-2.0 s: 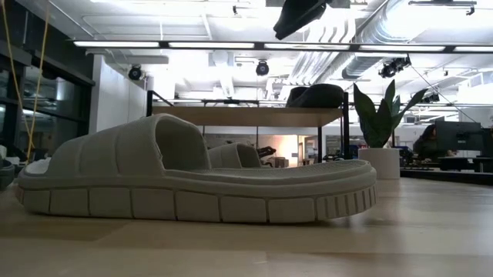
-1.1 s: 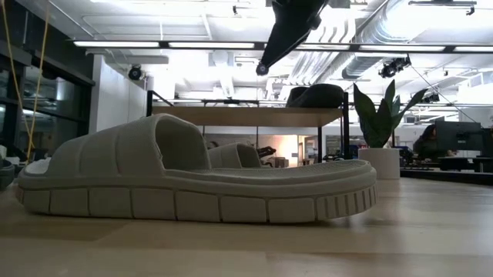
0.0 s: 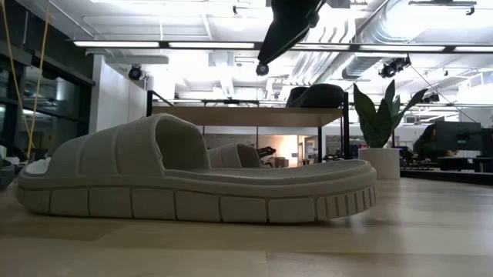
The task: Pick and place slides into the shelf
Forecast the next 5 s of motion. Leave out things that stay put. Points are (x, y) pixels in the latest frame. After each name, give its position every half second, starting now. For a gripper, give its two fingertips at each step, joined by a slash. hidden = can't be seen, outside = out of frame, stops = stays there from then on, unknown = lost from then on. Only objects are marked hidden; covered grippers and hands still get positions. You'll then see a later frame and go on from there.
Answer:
dark green slide sandal: (4, 174) (4, 174) (6, 172) (10, 164) (23, 133) (45, 82) (76, 48) (112, 38) (131, 31) (151, 23) (167, 25)
robot's left gripper: outside outside outside outside (29, 90)/(29, 91) (63, 44)/(63, 44) (101, 5)/(101, 5) (138, 25)/(138, 25) (152, 8)/(152, 8) outside (175, 6)/(175, 6)
robot's right gripper: (262, 60)/(263, 63) (262, 60)/(263, 63) (262, 60)/(263, 63) (262, 60)/(263, 63) (257, 55)/(258, 59) (262, 52)/(261, 54) (257, 25)/(252, 26) (260, 12)/(255, 10) outside outside outside

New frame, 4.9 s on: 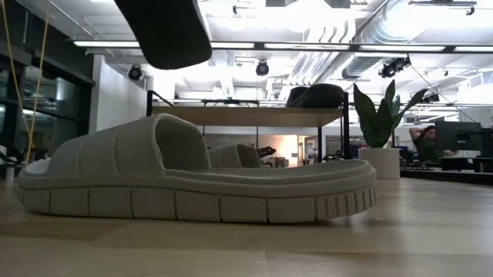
dark green slide sandal: (165, 23) (176, 32) (194, 32) (204, 32) (209, 31) (215, 30) (216, 29) (218, 32) (230, 40) (237, 45) (229, 47)
robot's left gripper: outside (184, 21)/(184, 21) (204, 15)/(204, 15) (210, 14)/(210, 14) (219, 8)/(219, 8) (222, 6)/(222, 6) (224, 5)/(224, 5) (222, 5)/(224, 5) outside/(218, 4) outside outside
robot's right gripper: outside outside outside outside outside outside outside outside outside (237, 3)/(237, 1) (223, 7)/(223, 5)

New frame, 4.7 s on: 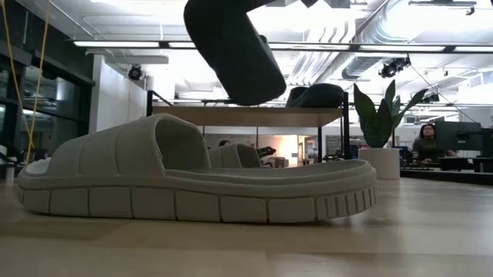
dark green slide sandal: (234, 48) (226, 47) (221, 47) (228, 53) (240, 50) (252, 56) (262, 61) (258, 61) (259, 69) (261, 75) (262, 80)
robot's right gripper: (232, 11)/(231, 9) (223, 3)/(223, 1) (223, 9)/(222, 7) (229, 23)/(229, 22) (249, 8)/(249, 7) (261, 32)/(260, 31) (273, 30)/(273, 29) (268, 30)/(268, 30) (268, 41)/(268, 40) (272, 59)/(271, 58) (273, 67)/(272, 67)

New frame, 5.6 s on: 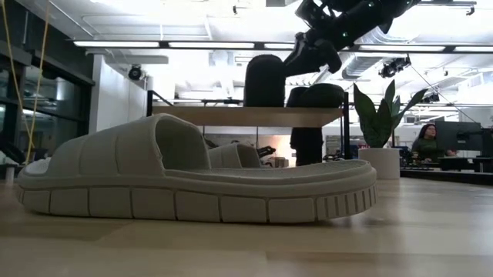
dark green slide sandal: (265, 83) (268, 87) (269, 90) (271, 93) stops
robot's left gripper: outside outside outside outside outside outside outside outside outside (117, 24)/(122, 9) (91, 60)/(91, 42)
robot's right gripper: (278, 76)/(277, 74) (284, 84)/(282, 83) (289, 91)/(285, 87) (292, 86)/(285, 84) (298, 78)/(291, 78) (292, 38)/(283, 47) (294, 18)/(281, 32) (290, 20)/(278, 33) (289, 20)/(277, 33) (289, 20)/(277, 33) (291, 23)/(280, 37)

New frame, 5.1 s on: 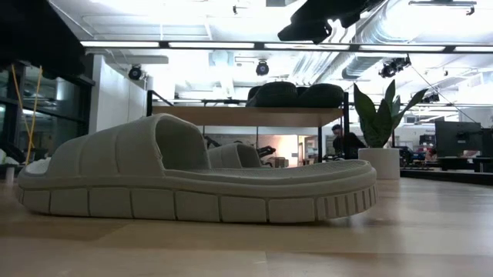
beige slide sandal: (196, 176) (196, 176) (196, 176) (196, 176) (196, 176) (196, 176) (196, 176) (196, 176) (198, 175) (209, 171) (221, 170)
robot's left gripper: (90, 62)/(90, 45) (88, 63)/(87, 46) (87, 76)/(86, 61) (86, 76)/(85, 61) (83, 87)/(83, 73) (76, 96)/(76, 82) (60, 118)/(57, 85) (96, 129)/(101, 99) (118, 156)/(126, 127) (145, 129)/(149, 90) (153, 126)/(158, 97)
robot's right gripper: (291, 22)/(280, 37) (293, 17)/(281, 33) (284, 43)/(273, 54) (288, 24)/(275, 40) (289, 61)/(275, 74) (286, 59)/(271, 74) (286, 59)/(271, 73) stops

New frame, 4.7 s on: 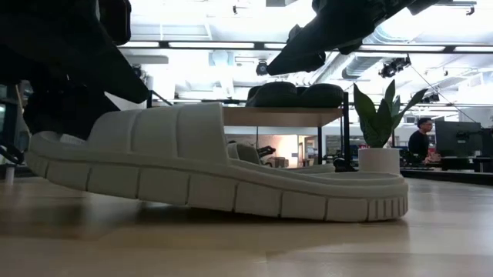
beige slide sandal: (213, 169) (236, 168) (272, 163) (269, 157) (236, 120) (218, 58) (210, 19) (223, 6) hidden hidden hidden
robot's left gripper: (147, 128)/(151, 88) (162, 119)/(164, 108) (174, 104)/(174, 103) (178, 101)/(178, 101) (189, 43)/(189, 43) (180, 11)/(180, 11) outside outside outside outside outside
robot's right gripper: (285, 55)/(270, 70) (285, 55)/(270, 70) (285, 55)/(270, 70) (277, 63)/(266, 72) (268, 38)/(262, 45) (279, 18)/(274, 24) (283, 1)/(282, 1) outside outside outside outside

